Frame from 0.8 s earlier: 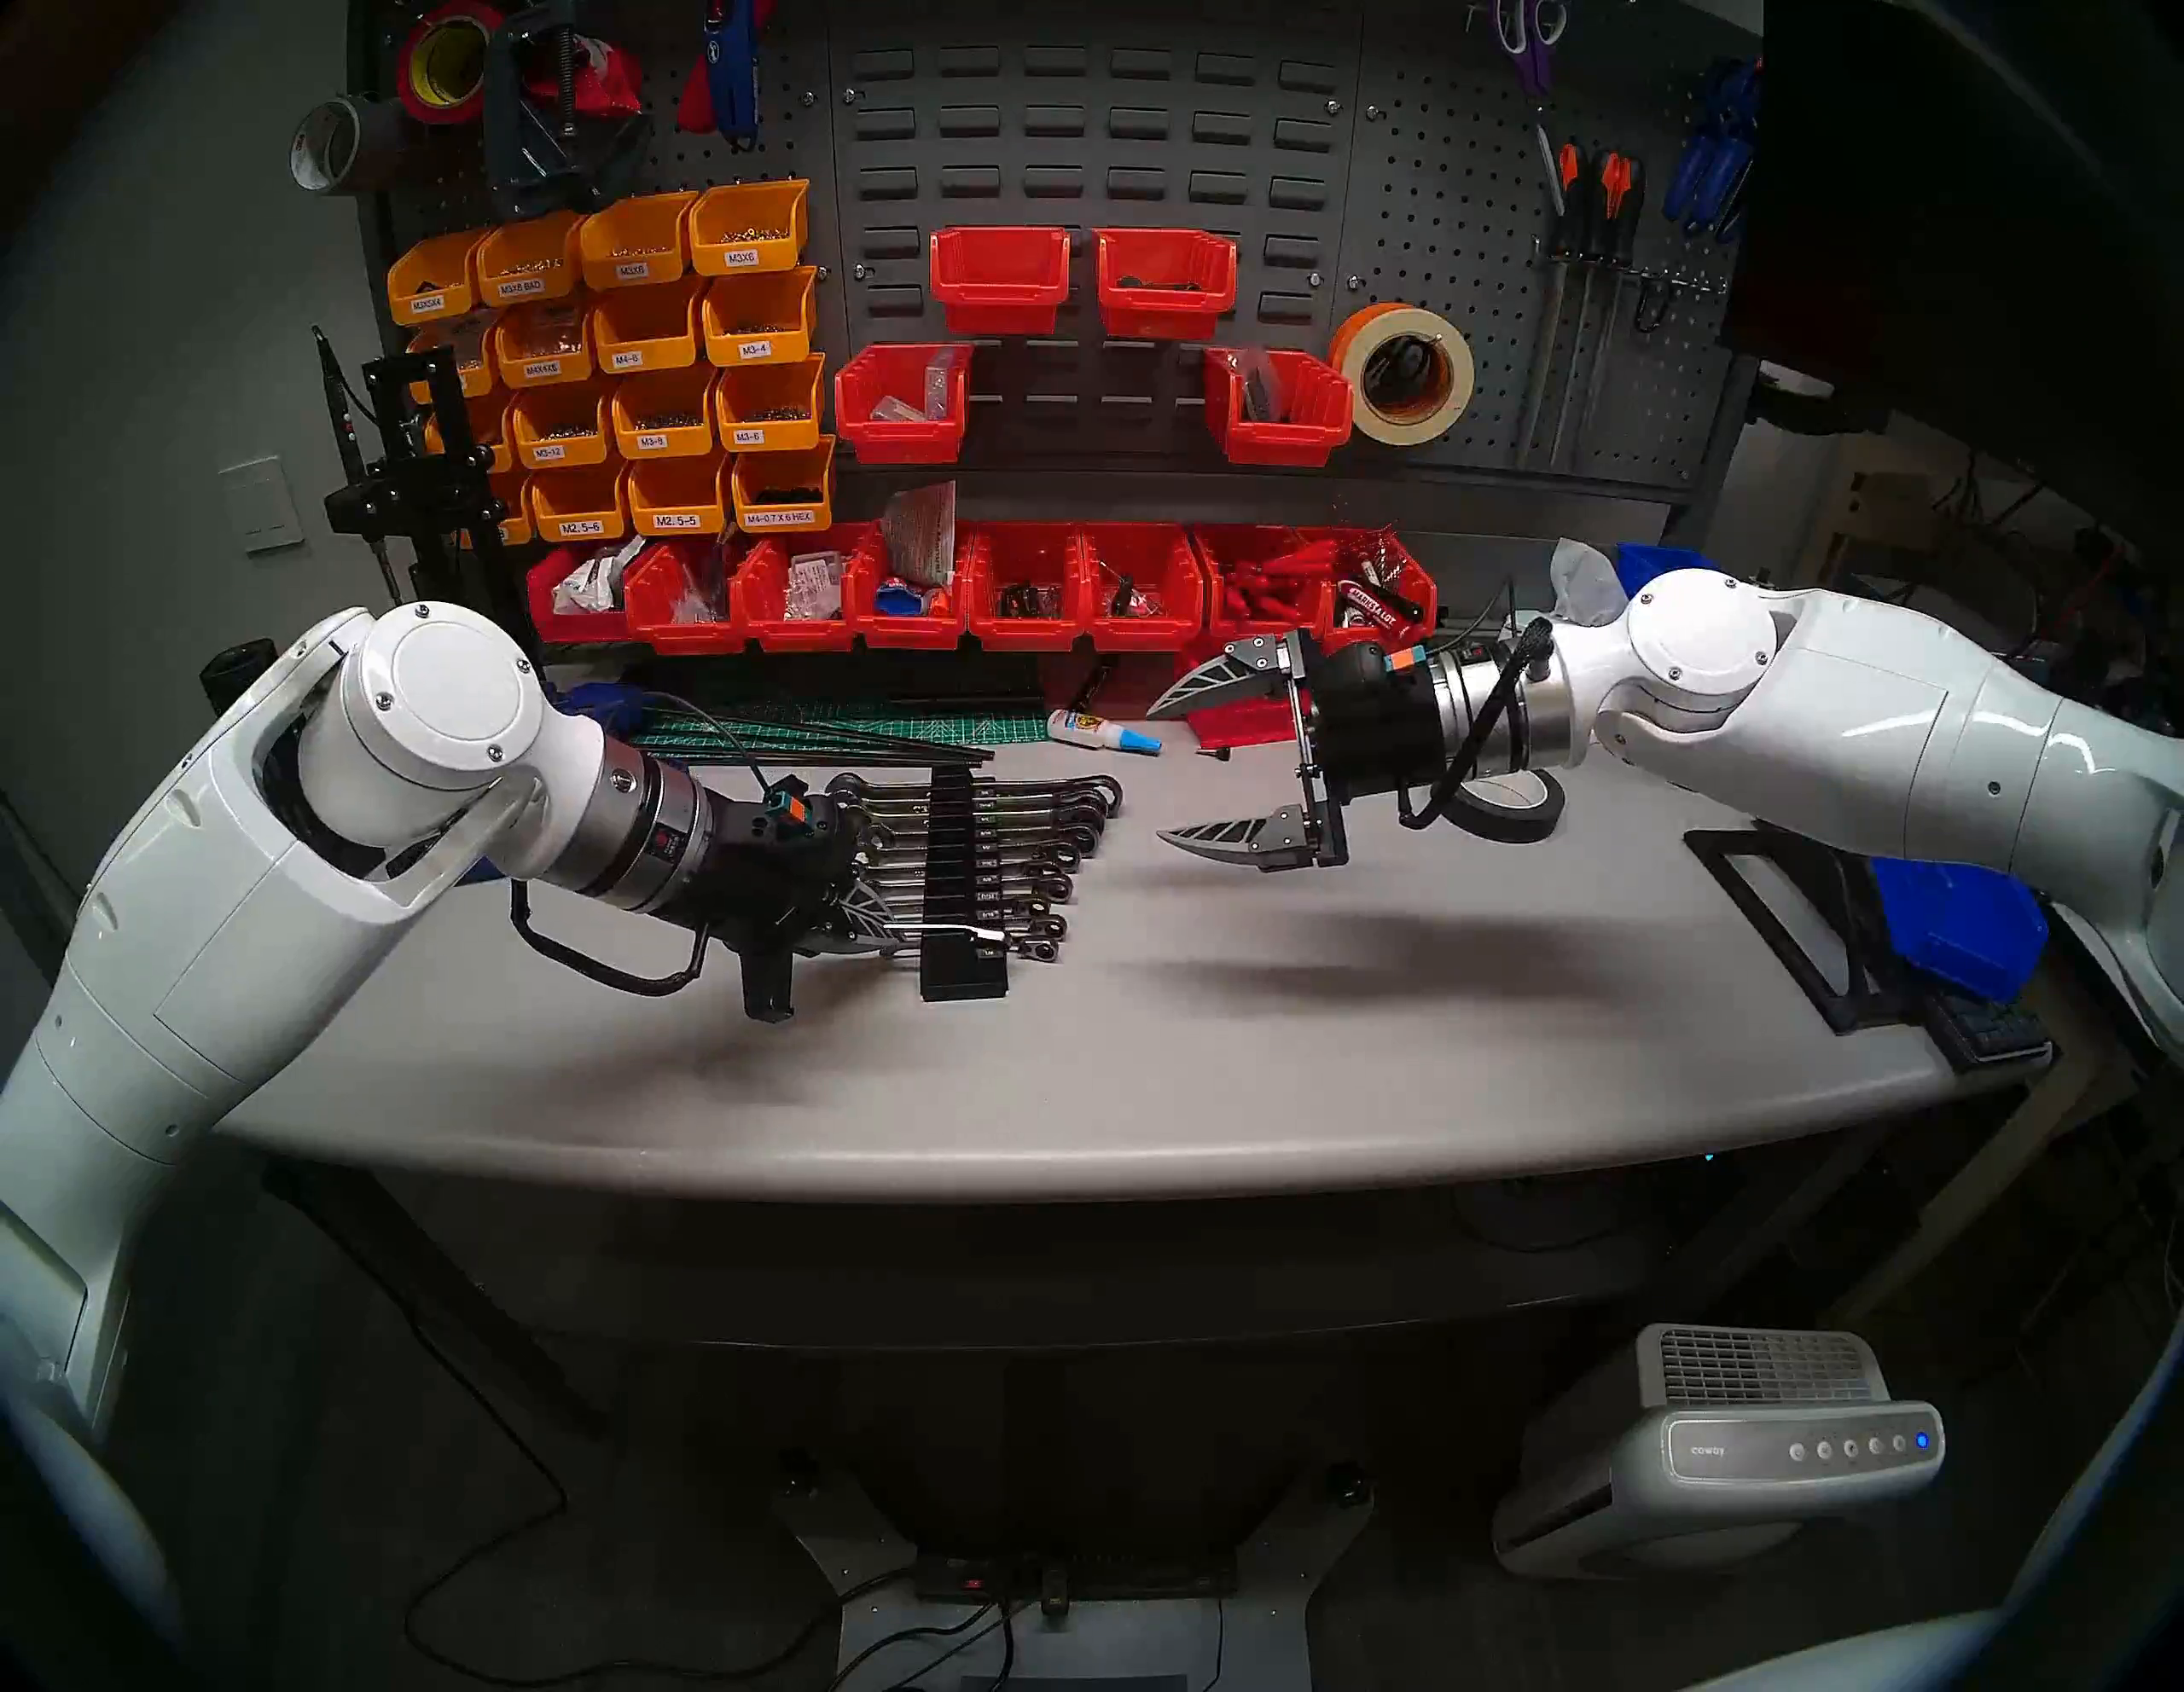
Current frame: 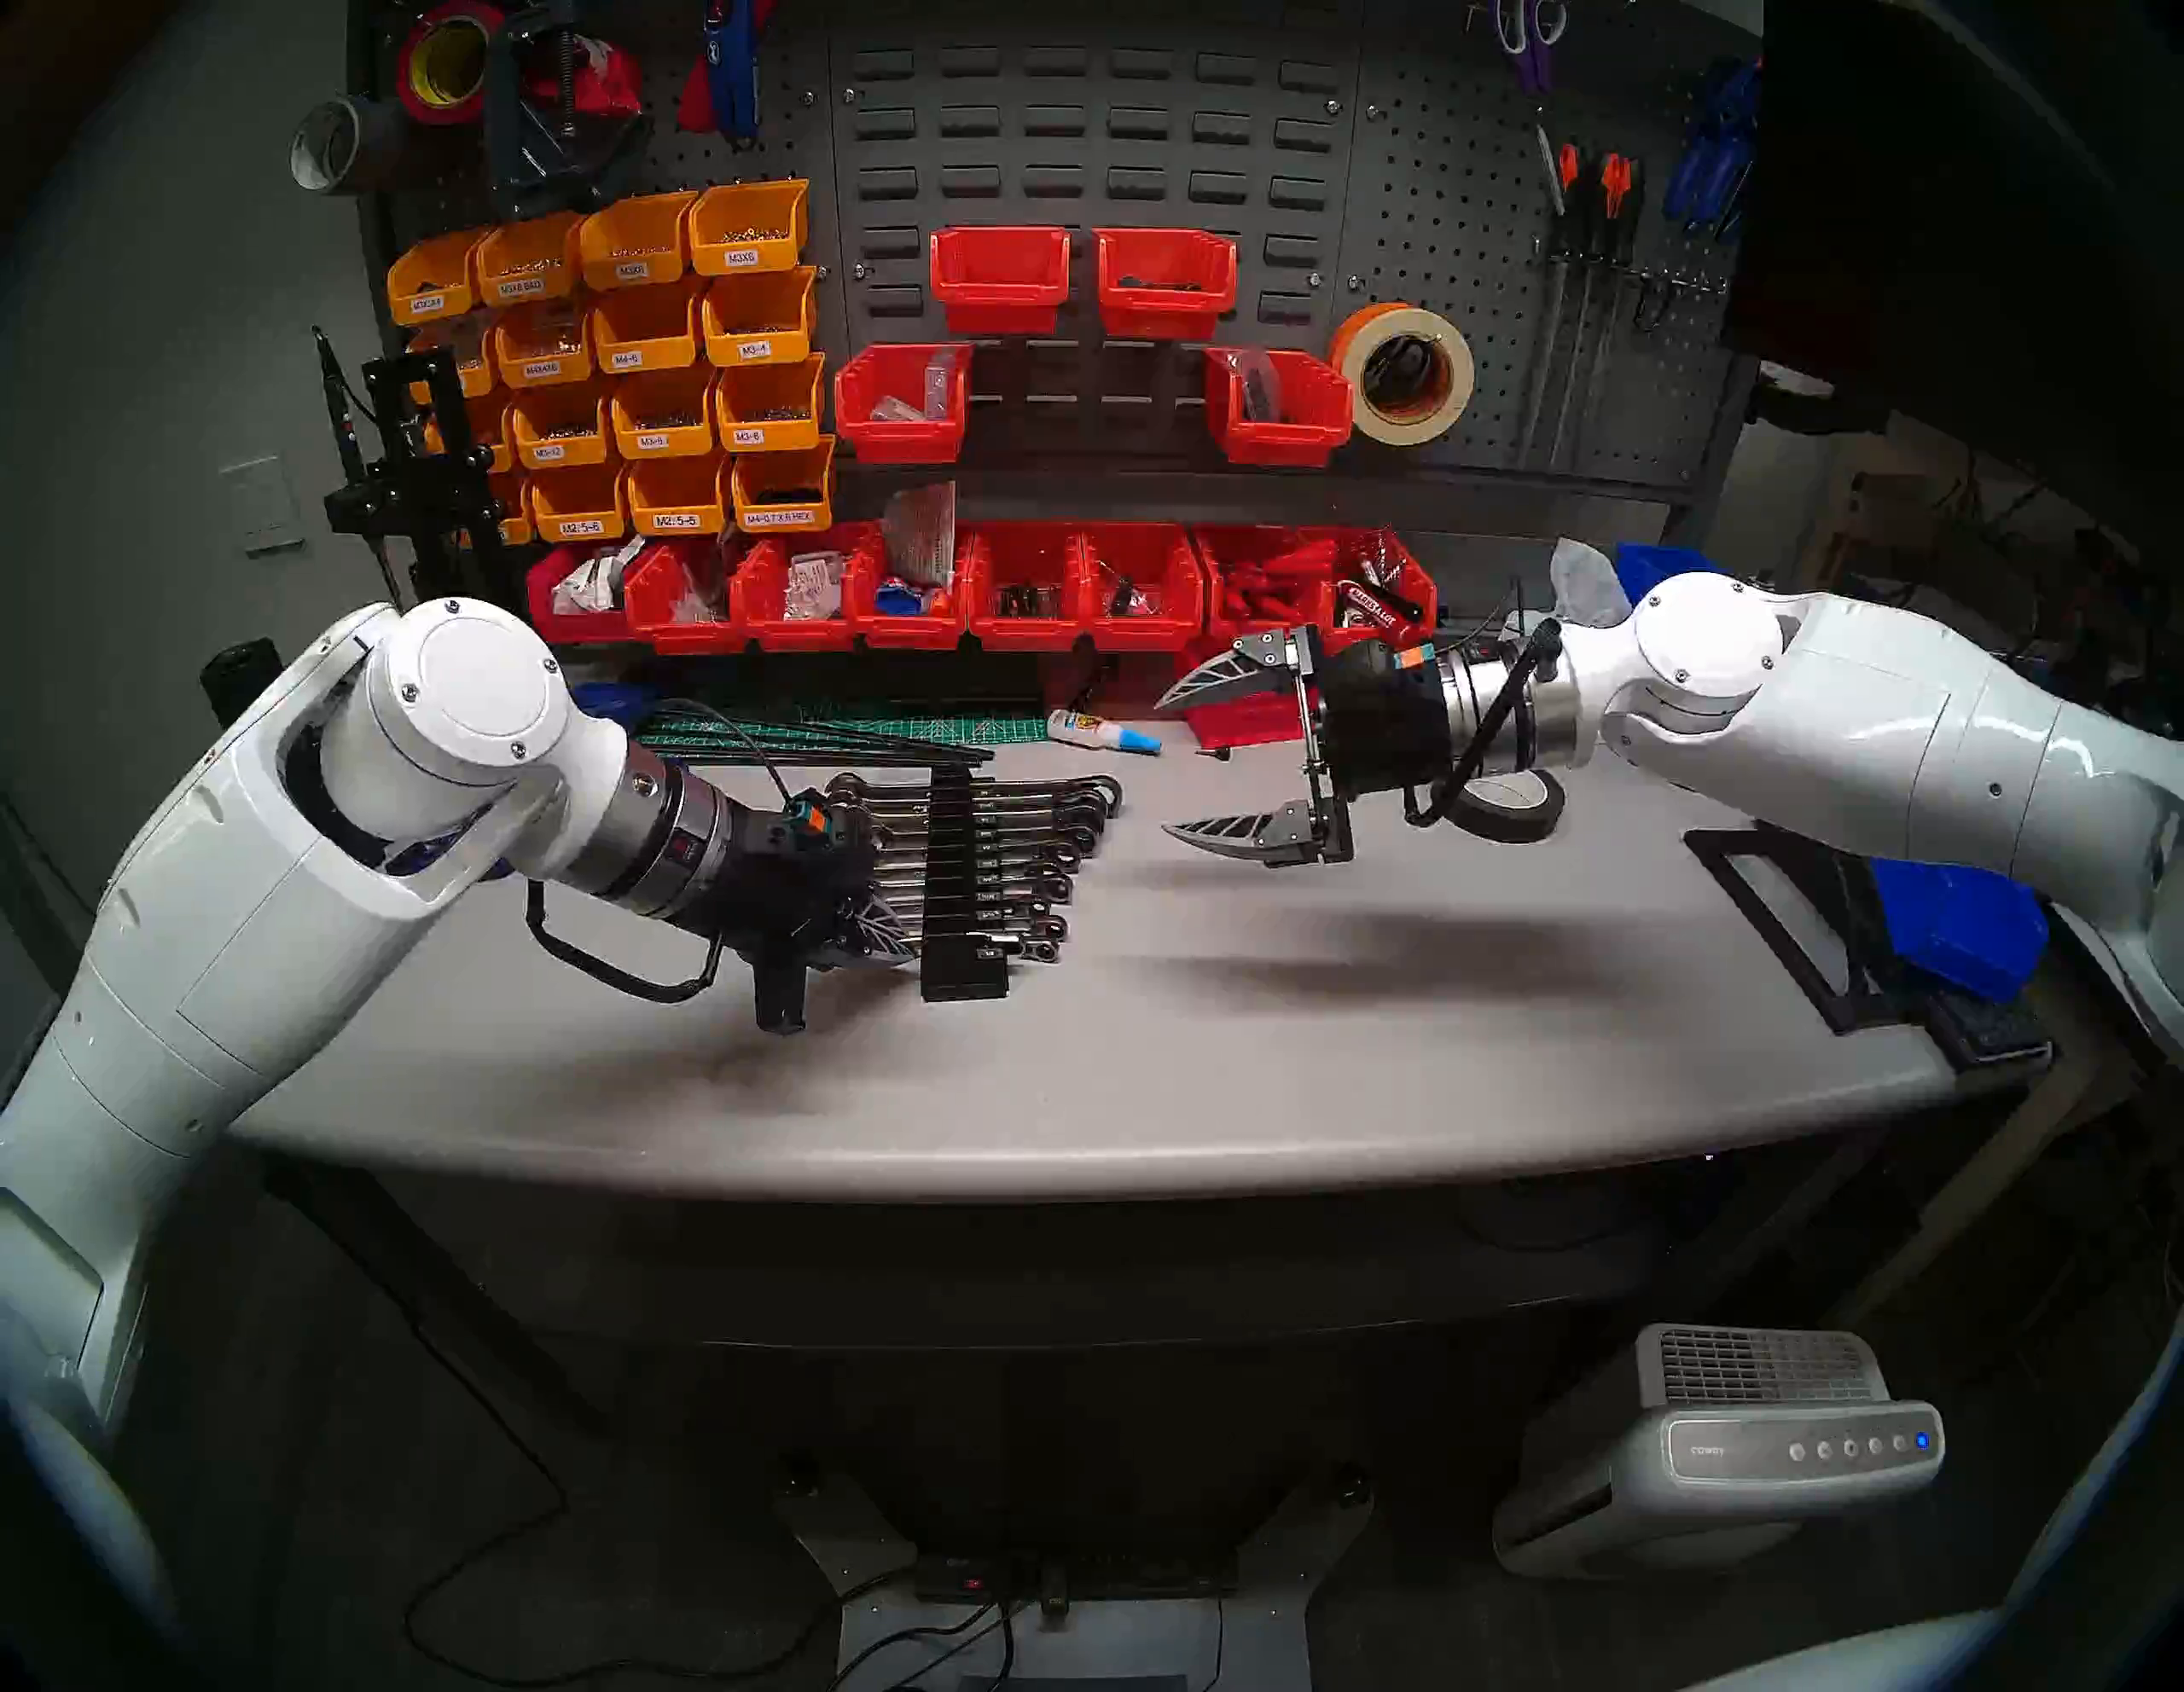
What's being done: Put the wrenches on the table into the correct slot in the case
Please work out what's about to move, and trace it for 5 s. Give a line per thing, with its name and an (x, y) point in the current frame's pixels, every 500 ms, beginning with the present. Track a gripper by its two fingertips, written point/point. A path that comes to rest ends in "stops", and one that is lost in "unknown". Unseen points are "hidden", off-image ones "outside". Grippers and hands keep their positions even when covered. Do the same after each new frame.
robot's left gripper: (876, 931)/(876, 936) (888, 933)/(888, 937) (879, 937)/(878, 942) (884, 932)/(881, 948) (893, 923)/(887, 952) (897, 916)/(889, 948) (887, 908)/(877, 949) (866, 907)/(856, 948) (840, 925)/(828, 966) stops

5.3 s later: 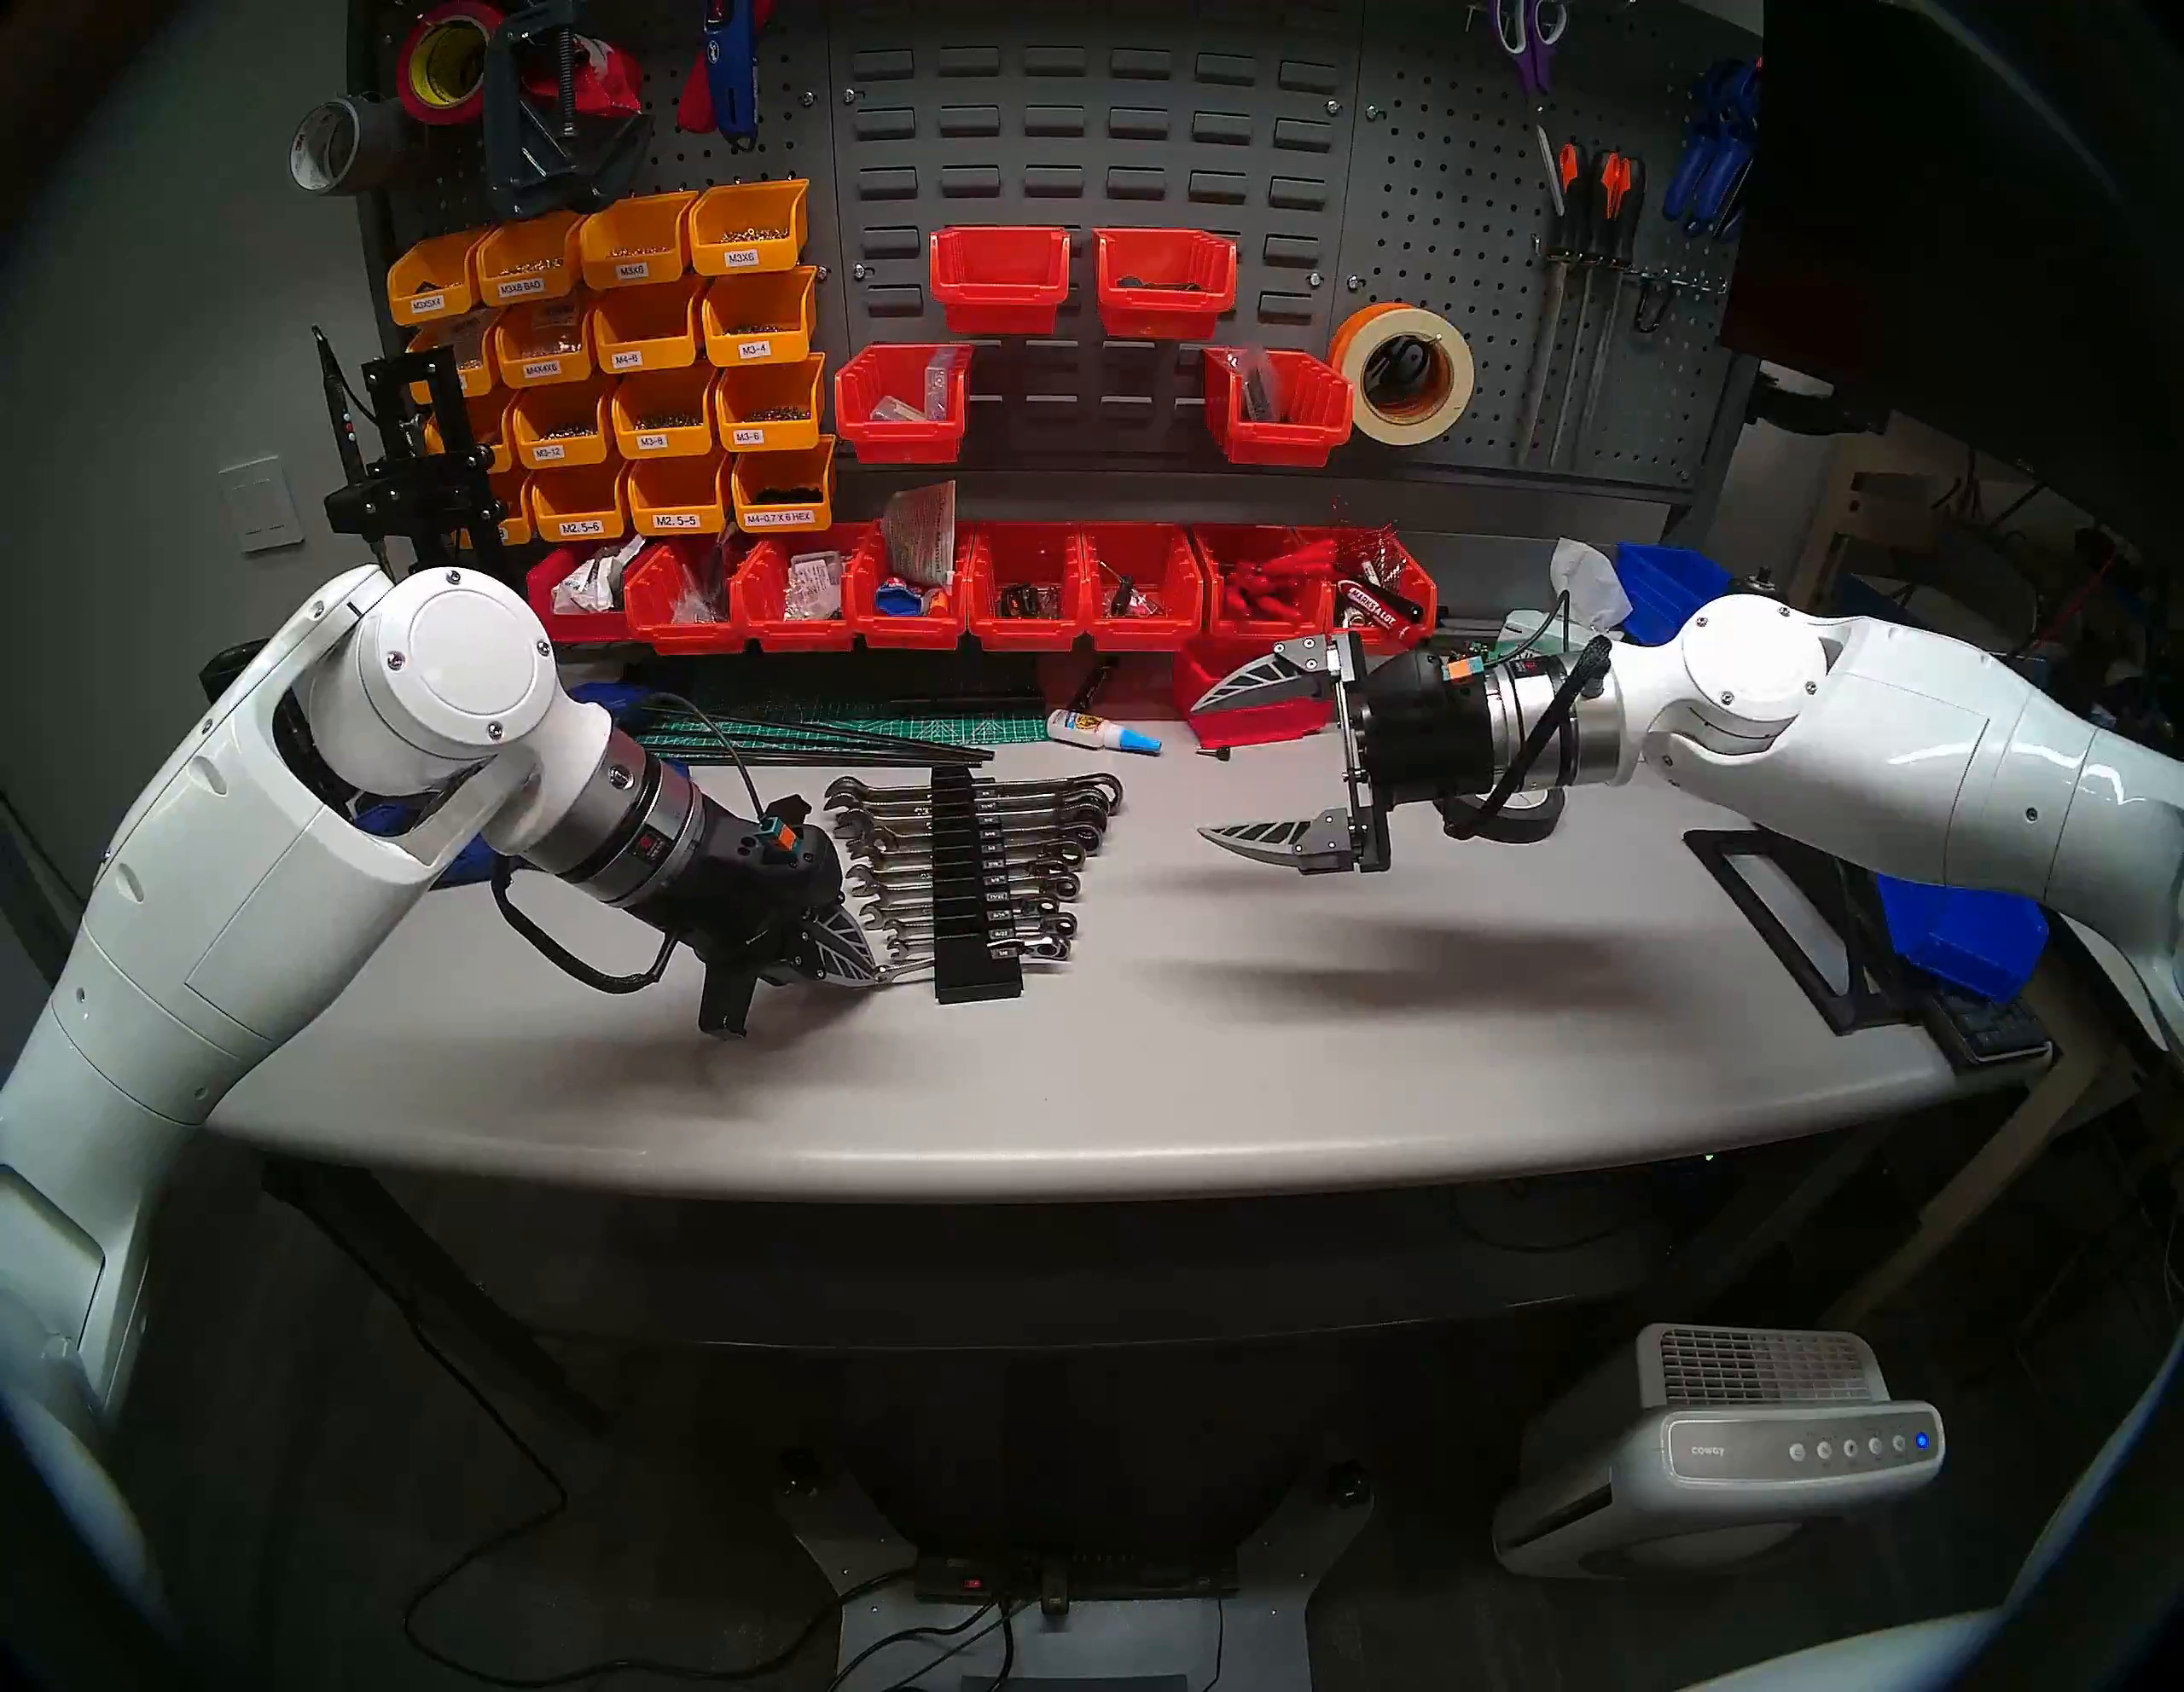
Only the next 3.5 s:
small silver wrench: (938, 972) (962, 969) (1007, 969) stops
robot's left gripper: (838, 938)/(833, 957) (853, 933)/(848, 953) (859, 942)/(858, 947) (862, 911)/(851, 947) (874, 730)/(869, 774) (834, 530)/(844, 576) (796, 490)/(833, 606) (795, 489)/(834, 604)
robot's right gripper: (1264, 711)/(1274, 826) (1266, 713)/(1276, 828) (1267, 715)/(1277, 831) (1265, 719)/(1275, 835) (1248, 721)/(1258, 836) (1236, 672)/(1233, 782) (1208, 648)/(1196, 755) (1200, 647)/(1187, 754)

